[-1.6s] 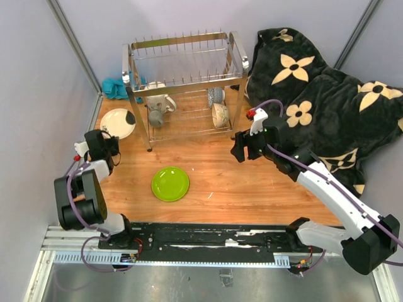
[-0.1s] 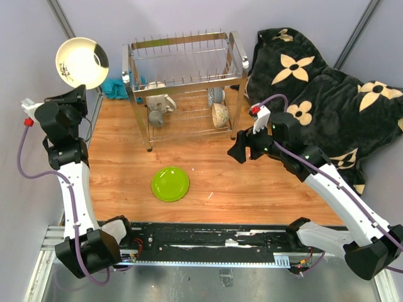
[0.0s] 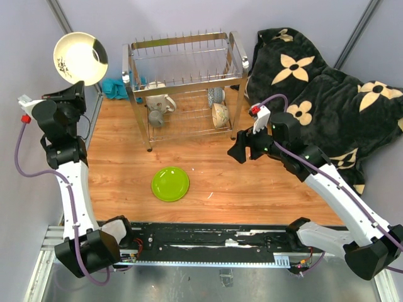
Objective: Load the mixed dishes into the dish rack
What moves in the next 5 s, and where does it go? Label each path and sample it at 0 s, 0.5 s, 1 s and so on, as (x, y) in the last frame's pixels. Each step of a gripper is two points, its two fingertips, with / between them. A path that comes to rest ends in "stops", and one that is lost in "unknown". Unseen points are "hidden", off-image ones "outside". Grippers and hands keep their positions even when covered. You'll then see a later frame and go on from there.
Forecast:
cream floral plate: (81, 59) (115, 48) (148, 37) (178, 42) (202, 49) (209, 51) (207, 39) (205, 36) (207, 36) (214, 36) (214, 40)
robot's left gripper: (81, 83)/(81, 82) (102, 64)/(102, 64) (139, 59)/(139, 58) (173, 60)/(173, 60) (186, 66)/(186, 65) (191, 66)/(191, 66) (190, 56)/(191, 54) (154, 66)/(165, 55) (137, 87)/(153, 76) (132, 88)/(150, 77) (130, 89)/(149, 79)
robot's right gripper: (228, 152)/(242, 143) (228, 143)/(242, 134) (222, 98)/(234, 87) (221, 68)/(231, 62) (221, 57)/(230, 53) (222, 53)/(226, 52) (222, 42)/(223, 42) (218, 30)/(220, 29) (218, 38)/(220, 38) (226, 37)/(228, 37) (225, 44)/(227, 43)

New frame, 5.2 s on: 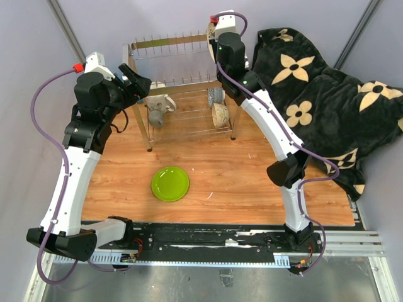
cream floral plate: (214, 42) (214, 43) (215, 44) hidden hidden hidden (220, 55) stops
green plate: (170, 184) (170, 184) (170, 184) (170, 184) (170, 184) (170, 184) (171, 183) (179, 178) (187, 172) (197, 163) (204, 152)
robot's left gripper: (130, 90)/(149, 80) (130, 90)/(148, 80) (130, 91)/(148, 80) (132, 95)/(150, 85) (139, 121)/(157, 113) (145, 159)/(161, 150) (148, 184)/(162, 176) (151, 188)/(163, 179) (168, 177)/(171, 175) (181, 172)/(181, 172) (188, 144)/(189, 144)
robot's right gripper: (225, 44)/(227, 43) (225, 45)/(227, 45) (222, 46)/(225, 46) (216, 51)/(221, 50) (223, 51)/(234, 49) (230, 54)/(248, 50) (240, 94)/(259, 90) (251, 100)/(270, 96) (253, 102)/(272, 99) (244, 121)/(261, 117) (231, 140)/(243, 141)

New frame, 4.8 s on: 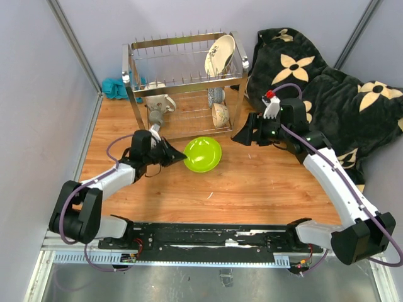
green plate: (202, 154) (207, 148) (212, 141) (217, 126) (216, 78) (209, 42) (201, 38) (198, 36) hidden hidden hidden
robot's left gripper: (186, 157)/(186, 157) (194, 139)/(194, 139) (197, 142)/(197, 142) (192, 134)/(199, 128) (182, 137)/(192, 131) (176, 146)/(188, 141) (175, 153)/(187, 148) (173, 153)/(186, 149) (170, 153)/(184, 149) (169, 155)/(183, 151) (167, 155)/(182, 151)
robot's right gripper: (234, 138)/(247, 138) (227, 140)/(237, 142) (227, 137)/(229, 137) (236, 126)/(237, 126) (259, 69)/(260, 69) (222, 45)/(223, 45) (218, 36)/(219, 36) (211, 43)/(212, 43) (210, 48)/(211, 48) (210, 52)/(211, 52) (207, 54)/(210, 54)

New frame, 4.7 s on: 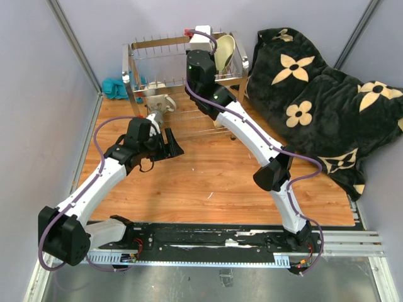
robot's left gripper: (168, 155)/(183, 151) (167, 155)/(182, 151) (167, 153)/(182, 150) (168, 150)/(183, 147) (165, 136)/(183, 131) (152, 123)/(172, 116) (121, 145)/(141, 140) (123, 149)/(143, 145) (121, 154)/(142, 151) (121, 148)/(141, 145) (126, 145)/(147, 144)
robot's right gripper: (210, 53)/(211, 53) (205, 54)/(212, 54) (205, 58)/(220, 57) (211, 56)/(229, 54) (243, 81)/(264, 79) (255, 145)/(281, 137) (260, 153)/(284, 147) (264, 153)/(287, 149) (269, 155)/(292, 152) (275, 163)/(297, 161) (276, 159)/(298, 158)

